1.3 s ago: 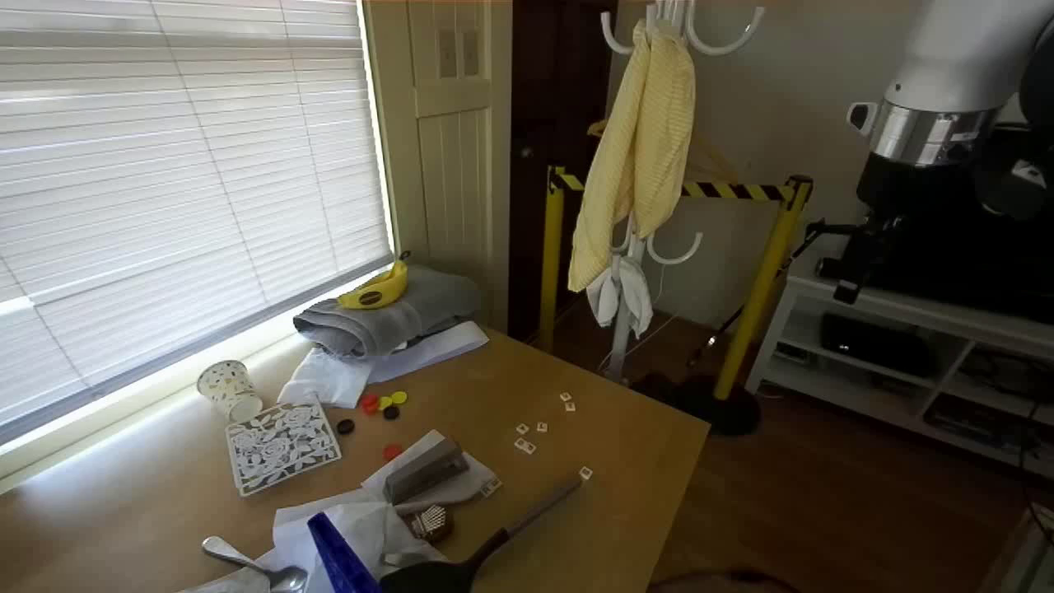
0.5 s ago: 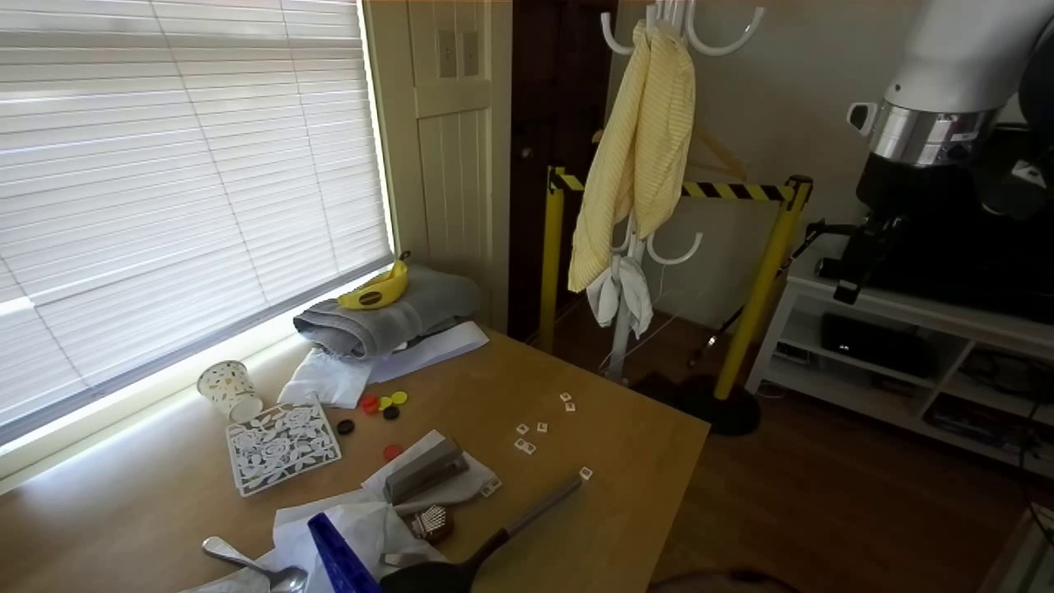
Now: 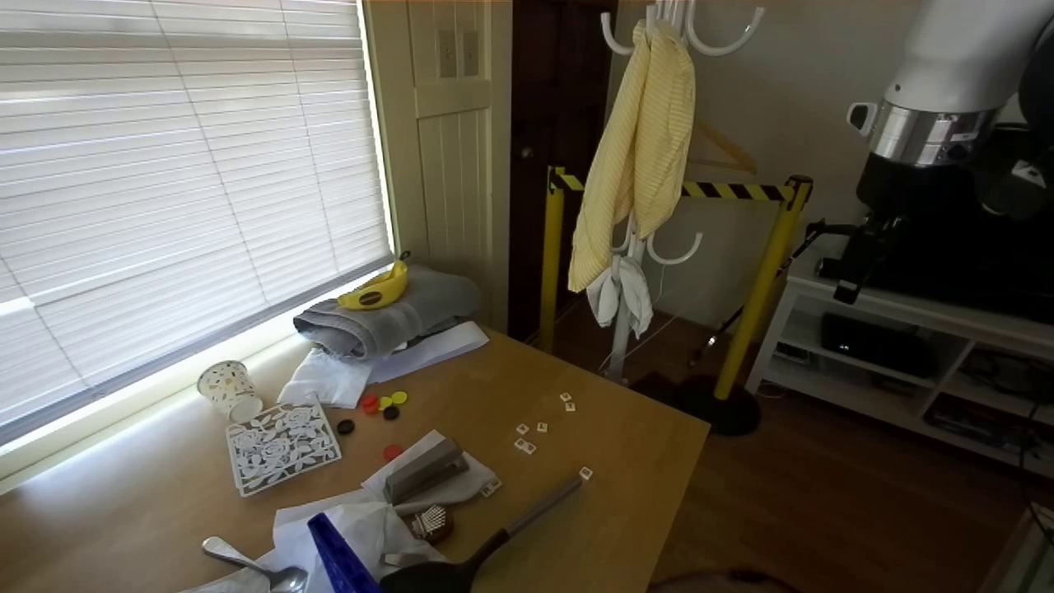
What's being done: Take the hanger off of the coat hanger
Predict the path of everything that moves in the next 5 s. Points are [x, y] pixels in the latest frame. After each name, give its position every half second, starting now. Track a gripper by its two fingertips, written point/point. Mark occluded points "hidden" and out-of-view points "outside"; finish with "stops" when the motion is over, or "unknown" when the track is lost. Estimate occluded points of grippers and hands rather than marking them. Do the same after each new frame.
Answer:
gripper: [871, 263]/[842, 296] [871, 263]/[842, 296] [870, 241]/[844, 280] [859, 250]/[832, 275] [857, 251]/[830, 273] [836, 251]/[804, 266] [810, 264]/[777, 276] [800, 259]/[766, 270] [761, 255]/[725, 262] [738, 256]/[701, 262] [737, 256]/[701, 262]

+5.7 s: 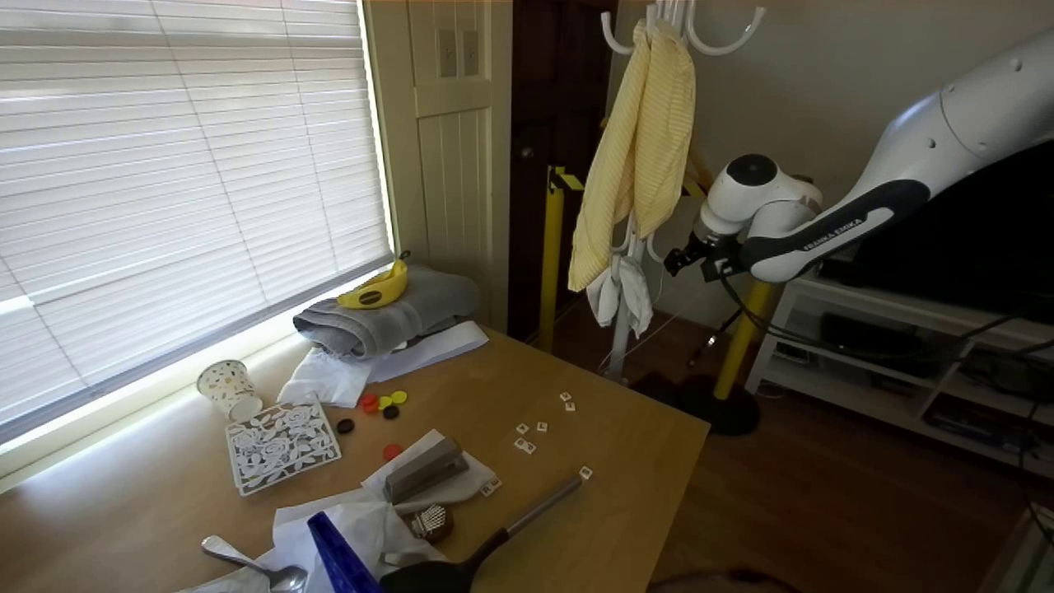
white wire hanger: [624, 324] [624, 324] [626, 324] [633, 328] [638, 332] [642, 335] [658, 344] [676, 351] [715, 358] [726, 367] [682, 381]
gripper: [708, 262]/[674, 273] [687, 260]/[655, 272] [681, 262]/[656, 271] [669, 273]/[662, 275] [666, 271]/[665, 271] [657, 277]/[656, 277] [645, 313]/[645, 314] [660, 316]/[660, 317] [711, 297]/[710, 298] [693, 312]/[693, 313] [645, 323]/[645, 324]

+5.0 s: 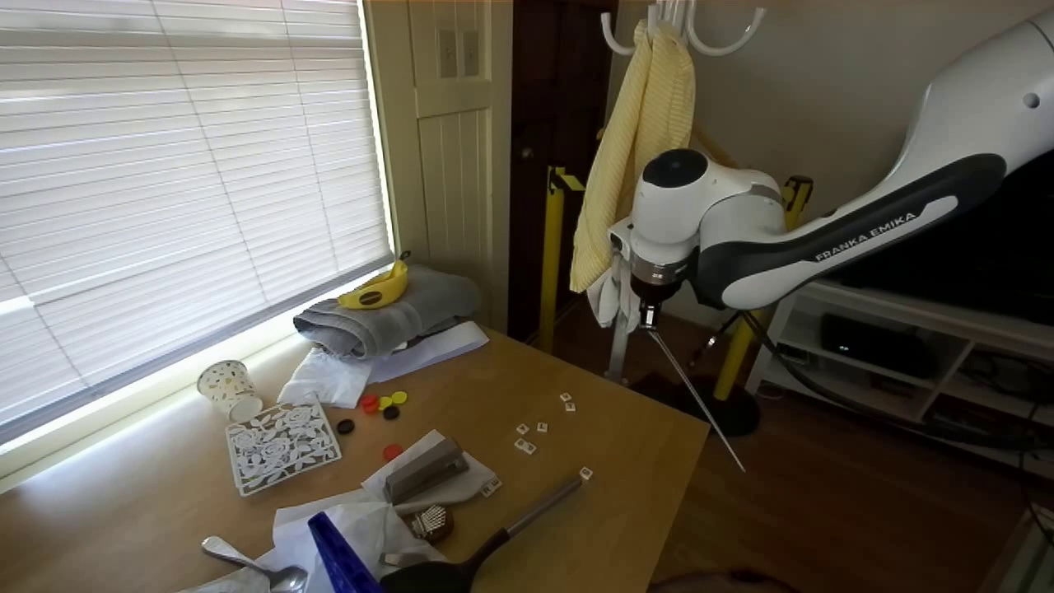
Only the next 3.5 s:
white wire hanger: [682, 381] [639, 394] [599, 400] [602, 400] [640, 398] [623, 396] [601, 395] [587, 399]
gripper: [645, 323]/[645, 324] [607, 328]/[607, 329] [575, 328]/[575, 329] [586, 340]/[587, 340] [617, 343]/[618, 344] [581, 359]/[582, 359] [557, 362]/[557, 363] [534, 369]/[541, 376]

